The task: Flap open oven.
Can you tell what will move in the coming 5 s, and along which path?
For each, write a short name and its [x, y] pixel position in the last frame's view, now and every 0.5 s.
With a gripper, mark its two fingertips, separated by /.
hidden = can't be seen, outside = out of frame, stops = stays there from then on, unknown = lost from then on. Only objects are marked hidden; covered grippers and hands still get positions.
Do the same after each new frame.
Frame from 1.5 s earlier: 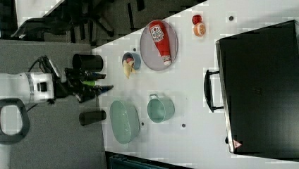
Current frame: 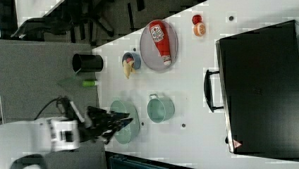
oven door with black handle: [219, 90] [219, 90] [219, 90] [219, 90] [218, 90] [217, 90] [215, 89] [212, 89] stops
black robot gripper: [133, 120]/[129, 114] [171, 106]/[167, 102] [199, 96]/[196, 94] [215, 93]/[211, 94] [217, 92]/[214, 94] [216, 92]/[213, 94] [211, 93]/[208, 95] [205, 95]/[203, 95] [186, 91]/[183, 91] [158, 85]/[155, 83] [137, 84]/[134, 81]

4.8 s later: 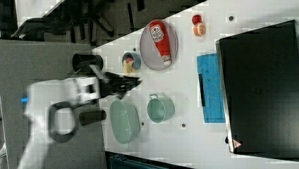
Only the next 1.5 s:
black robot gripper: [142, 81]/[139, 78] [129, 89]/[127, 85] [117, 96]/[114, 92] [110, 100]/[107, 96]

